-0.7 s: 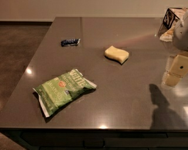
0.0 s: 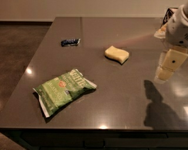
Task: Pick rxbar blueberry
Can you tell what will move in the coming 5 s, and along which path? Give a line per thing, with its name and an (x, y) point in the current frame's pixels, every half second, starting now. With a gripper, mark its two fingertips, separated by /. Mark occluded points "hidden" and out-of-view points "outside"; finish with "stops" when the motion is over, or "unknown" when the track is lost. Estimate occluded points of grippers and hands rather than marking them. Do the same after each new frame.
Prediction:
robot gripper: (159, 82)/(161, 64) (139, 68)/(141, 52) (121, 58)/(124, 44) (107, 53)/(110, 40) (96, 51)/(100, 39) (86, 52)/(90, 40) (77, 52)/(81, 40) (70, 52)/(75, 40) (67, 52)/(72, 40) (67, 51)/(71, 42) (69, 47)/(70, 43)

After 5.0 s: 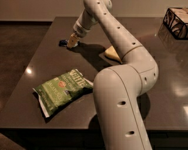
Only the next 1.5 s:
blue rxbar blueberry: (69, 43) (68, 42) (67, 37) (65, 34)
robot gripper: (69, 47)/(70, 43) (69, 45)/(70, 41) (69, 39)/(70, 36) (67, 36)/(68, 33)

